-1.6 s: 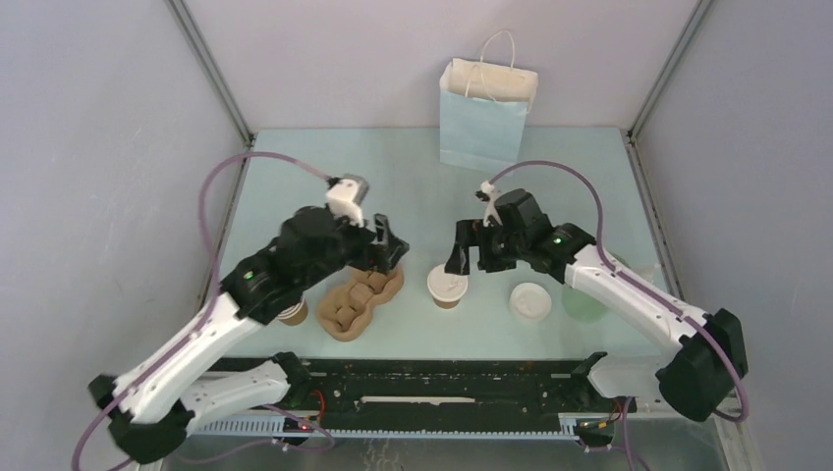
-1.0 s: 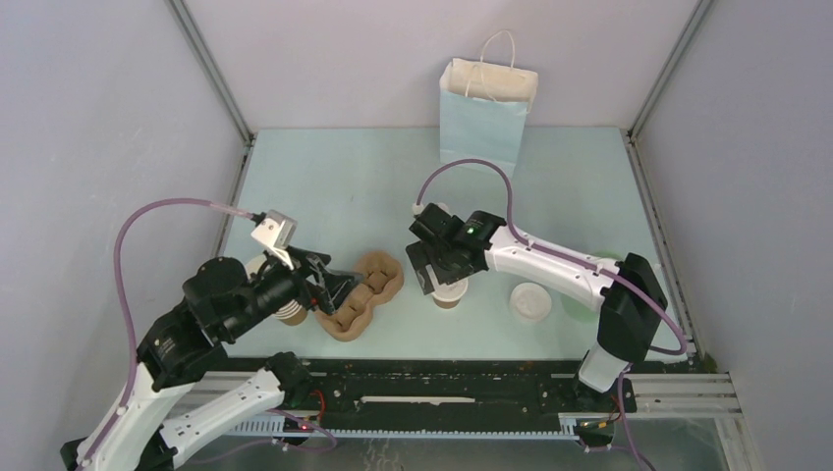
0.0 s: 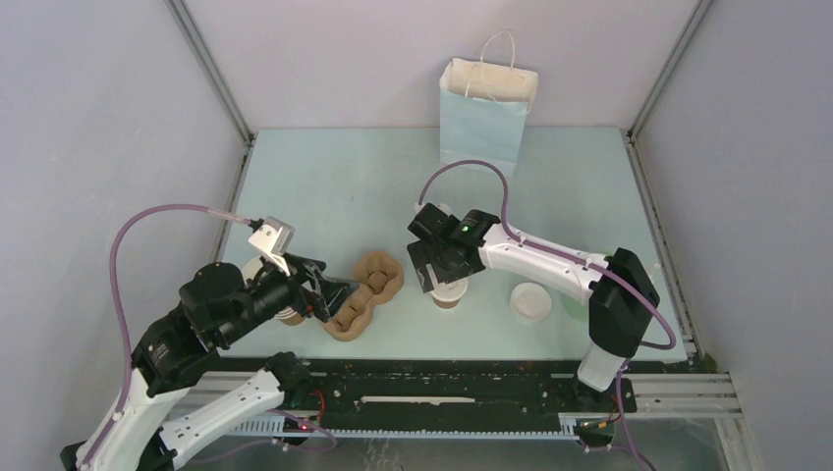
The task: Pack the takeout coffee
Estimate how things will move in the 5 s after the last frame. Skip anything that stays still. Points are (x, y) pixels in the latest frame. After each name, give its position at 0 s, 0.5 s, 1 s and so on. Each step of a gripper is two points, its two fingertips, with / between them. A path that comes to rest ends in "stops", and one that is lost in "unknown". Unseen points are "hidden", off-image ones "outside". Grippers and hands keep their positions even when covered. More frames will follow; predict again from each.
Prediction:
brown coffee cup with white lid: (446, 288) (480, 265) (513, 242) (559, 225) (571, 226) (569, 226) hidden hidden hidden (569, 226) (569, 226)
robot's left gripper: (328, 263)/(359, 280) (328, 264)/(359, 280) (330, 263)/(361, 280) (329, 263)/(361, 279) (333, 262)/(367, 278) (346, 263)/(380, 279) (378, 274)/(413, 289) (423, 298)/(456, 311) (402, 265)/(426, 270) (384, 278)/(404, 281) (388, 279)/(401, 281)
robot's right gripper: (431, 286)/(465, 273) (434, 282)/(465, 270) (470, 251)/(501, 247) (565, 207)/(594, 218) (562, 213)/(592, 224) (558, 211)/(593, 222) (485, 217)/(522, 214) (509, 223)/(541, 227) (497, 231)/(528, 234) stops

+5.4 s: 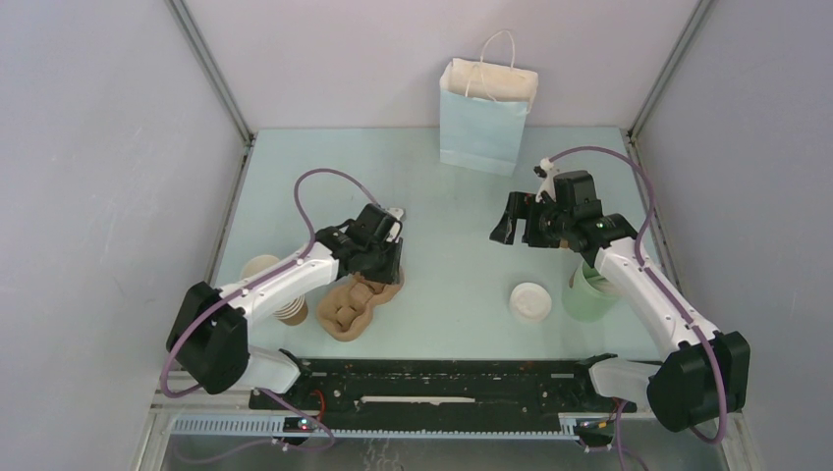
robot's left gripper: (390, 279)/(397, 280) (381, 277)/(387, 278) (371, 260)/(371, 260) (359, 274)/(387, 280) (373, 287)/(390, 292) (381, 289)/(391, 292) (382, 288)/(389, 290) (387, 278)/(394, 279) (378, 273)/(384, 275) (377, 264)/(383, 265) (392, 266)/(397, 266)
robot's right gripper: (492, 236)/(521, 238) (491, 236)/(521, 239) (483, 239)/(512, 239) (474, 243)/(502, 243) (475, 243)/(504, 243) (476, 245)/(505, 244) (476, 246)/(505, 245) (474, 247)/(503, 246) (473, 251)/(503, 250) (469, 253)/(497, 252) (431, 268)/(455, 267)

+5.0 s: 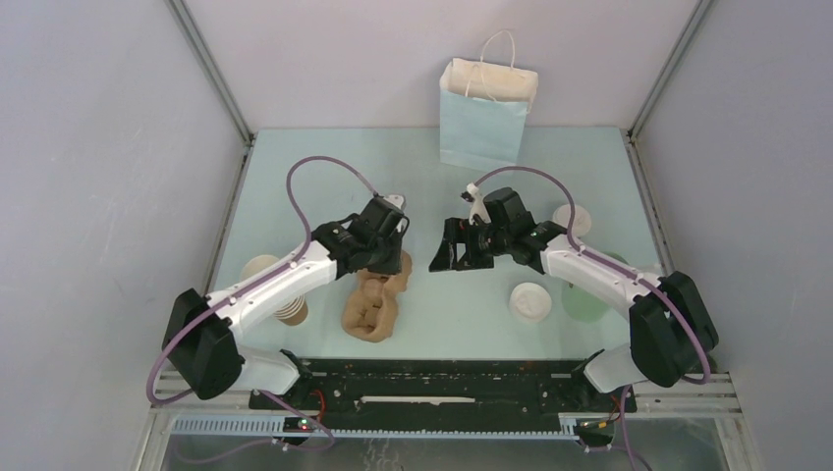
brown pulp cup carrier: (376, 293) (385, 293) (397, 302) (396, 302) (387, 298) (363, 300) (355, 298) stops
stack of brown pulp cup carriers: (376, 297) (385, 297) (397, 304) (396, 304) (387, 301) (363, 303) (355, 300) stops
robot's left gripper: (393, 266)/(399, 267) (401, 272)/(410, 273) (407, 279)/(425, 283) (416, 288)/(430, 292) (415, 285)/(415, 285) (385, 286)/(385, 286) (378, 279)/(378, 279) (357, 284)/(384, 286) (356, 296)/(376, 276) (353, 304)/(367, 285) (350, 303)/(362, 286)
robot's right gripper: (431, 268)/(455, 267) (432, 267)/(456, 266) (433, 267)/(457, 266) (446, 266)/(471, 267) (451, 264)/(475, 267) (454, 265)/(479, 267) (456, 268)/(481, 270) (460, 271)/(485, 273) (469, 267)/(493, 268) stops

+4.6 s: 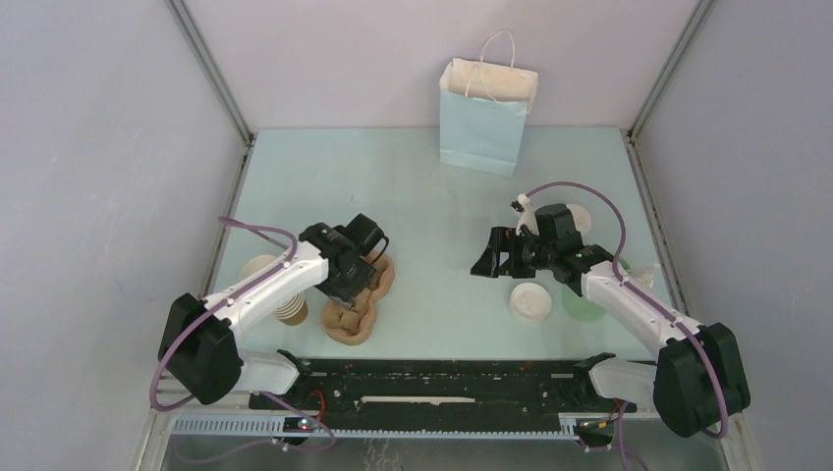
robot's right gripper: (472, 271)/(496, 271) (472, 270)/(496, 270) (472, 270)/(496, 270) (464, 272)/(487, 271) (384, 296)/(398, 297) (369, 296)/(380, 297) (366, 297)/(377, 298) (367, 298)/(375, 298) (375, 299)/(387, 298) (387, 282)/(395, 283) (387, 284)/(394, 286)

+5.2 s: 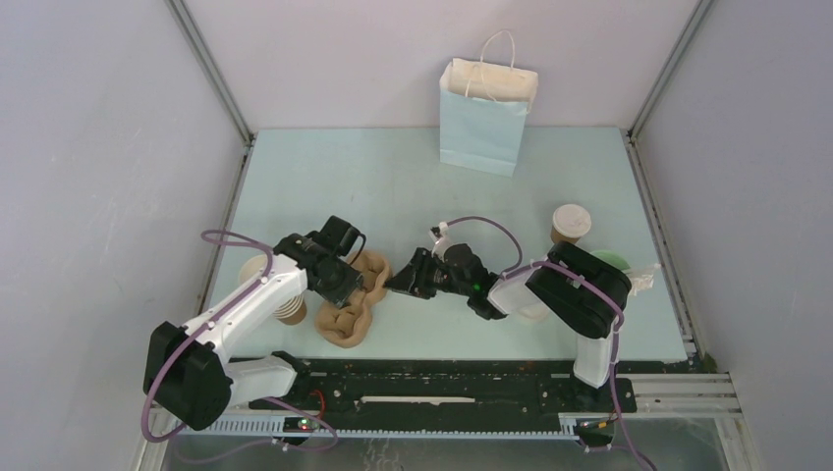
brown pulp cup carrier: (354, 297) (353, 297) (351, 295) (355, 289) (361, 286) (363, 285) (361, 280) (353, 264) (348, 240) (335, 235) (333, 252)
stack of brown pulp cup carriers: (354, 299) (353, 299) (351, 298) (355, 293) (361, 290) (363, 289) (363, 289) (364, 290) (372, 286) stops
robot's left gripper: (348, 301)/(357, 290) (348, 301)/(357, 290) (348, 300)/(357, 288) (348, 296)/(357, 285) (357, 293)/(366, 282) (360, 291)/(369, 280) (355, 288)/(364, 277) (348, 269)/(358, 258) (340, 248)/(351, 241) (326, 237)/(339, 238) (333, 249)/(344, 254)
robot's right gripper: (385, 282)/(392, 285) (383, 279)/(391, 283) (383, 282)/(390, 286) (381, 282)/(390, 284) (383, 282)/(387, 283) (391, 281)/(391, 281) (390, 281)/(391, 281) (388, 281)/(397, 281) (406, 268)/(429, 260) (464, 216)/(497, 216) (408, 265)/(436, 273)

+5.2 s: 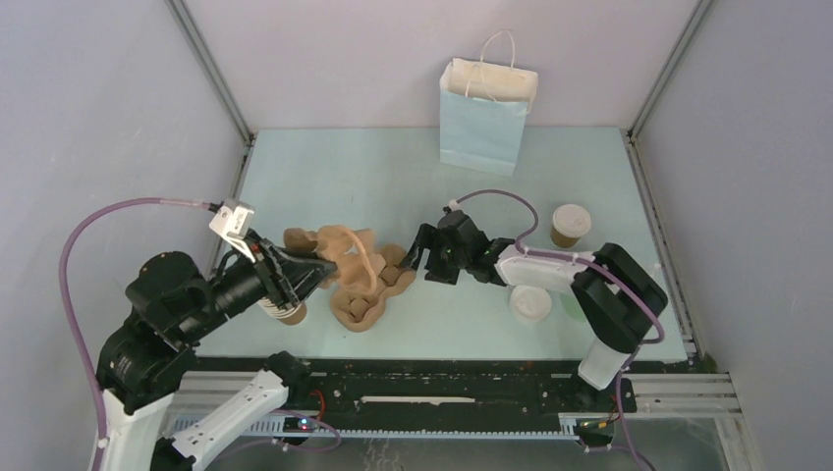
brown pulp cup carrier: (332, 258) (338, 246) (346, 234) (351, 229) (355, 226) (360, 224) (358, 221) (349, 225) (349, 228) stops
stack of brown pulp cup carriers: (372, 286) (355, 283) (354, 288) stops
light blue paper bag: (485, 116) (485, 116) (485, 116) (485, 116) (485, 116) (485, 116) (482, 124) (489, 160) (489, 173) stops
robot's left gripper: (326, 255)/(336, 261) (332, 244)/(343, 248) (339, 231)/(351, 235) (346, 229)/(358, 232) (346, 228)/(358, 231) (350, 227)/(363, 229) (347, 224)/(360, 226) (338, 227)/(351, 229) stops
robot's right gripper: (400, 267)/(425, 276) (363, 255)/(388, 260) (478, 157)/(509, 165) (530, 88)/(559, 104) (531, 90)/(555, 99) (534, 96)/(540, 97) (519, 107)/(519, 107) (507, 168)/(507, 168) (531, 183)/(534, 185) (524, 164)/(552, 178) (537, 164)/(558, 176)

